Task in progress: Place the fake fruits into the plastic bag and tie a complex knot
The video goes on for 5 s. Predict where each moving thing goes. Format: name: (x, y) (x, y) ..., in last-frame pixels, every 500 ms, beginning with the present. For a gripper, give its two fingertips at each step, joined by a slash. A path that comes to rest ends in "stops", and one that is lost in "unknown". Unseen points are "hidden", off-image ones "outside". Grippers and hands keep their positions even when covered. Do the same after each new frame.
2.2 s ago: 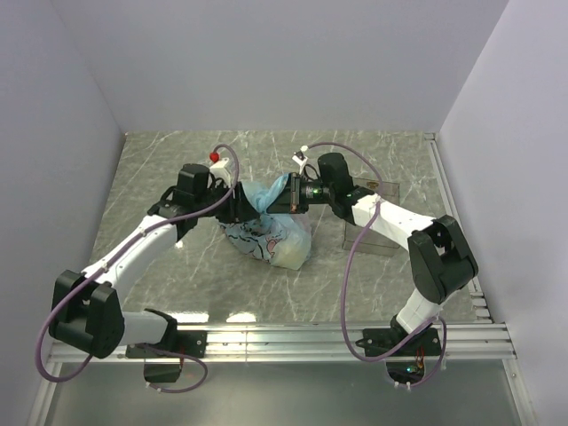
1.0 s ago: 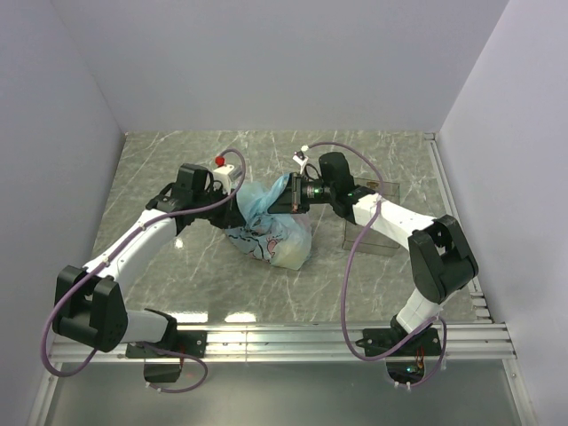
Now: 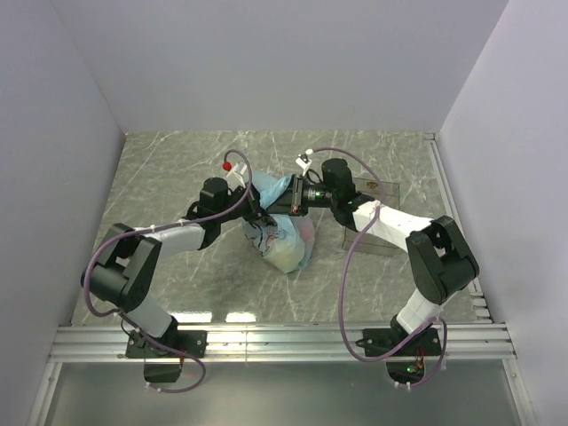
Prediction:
robot's left gripper: (281, 208)/(281, 208) (286, 210)/(286, 210) (288, 206)/(288, 206) (288, 212)/(288, 212) (287, 213)/(287, 213) (290, 212)/(290, 212) (292, 213)/(292, 213) (288, 217)/(288, 217) (289, 219)/(289, 219) (293, 223)/(293, 223) (296, 219)/(296, 219)
robot's right gripper: (266, 211)/(266, 211) (270, 213)/(283, 212) (312, 195)/(319, 195) (303, 204)/(314, 205) (324, 189)/(330, 184) (301, 206)/(310, 207) (268, 226)/(276, 228) (276, 221)/(284, 224) (281, 214)/(286, 215) (265, 219)/(274, 220) (285, 220)/(296, 220)

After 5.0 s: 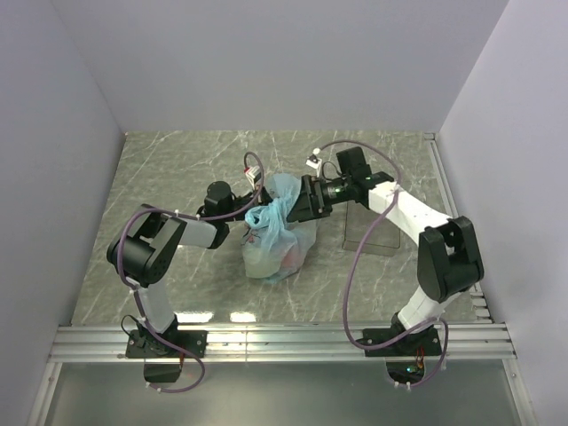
robot's left gripper: (296, 219)/(296, 219) (297, 215)/(297, 214) (297, 217)/(297, 212) (297, 216)/(297, 211) (297, 215)/(297, 210) (267, 203)/(269, 199) (237, 195)/(242, 193) (244, 203)/(253, 203) (261, 216)/(266, 213) (235, 210)/(235, 210) (210, 219)/(210, 219)
robot's right gripper: (287, 219)/(298, 220) (302, 221)/(306, 222) (300, 215)/(305, 217) (292, 218)/(297, 220) (292, 215)/(292, 215) (292, 216)/(292, 216) (295, 215)/(295, 215) (298, 217)/(298, 217) (299, 214)/(299, 214) (325, 206)/(325, 206) (345, 221)/(345, 221)

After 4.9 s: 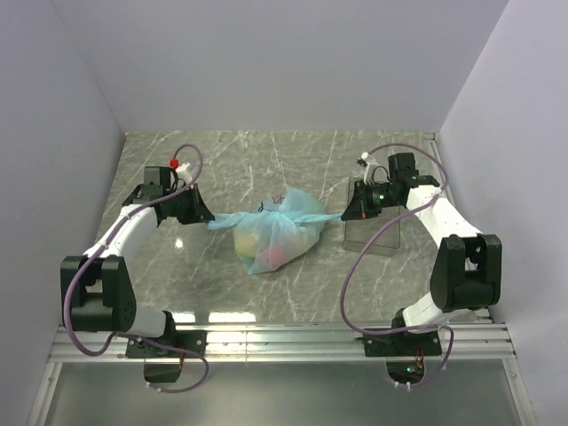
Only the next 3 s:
light blue plastic bag of fake fruits: (276, 231) (273, 227) (259, 215) (236, 218) stops
robot's left gripper: (212, 218)/(212, 218) (205, 218)/(205, 218) (196, 199)/(196, 199) (175, 207)/(180, 207) (170, 163)/(196, 165) (164, 172)/(192, 171) (165, 205)/(194, 207)
robot's right gripper: (344, 218)/(344, 218) (344, 217)/(344, 217) (346, 198)/(346, 198) (359, 200)/(359, 200) (347, 180)/(366, 175) (350, 199)/(372, 195) (352, 225)/(375, 222)

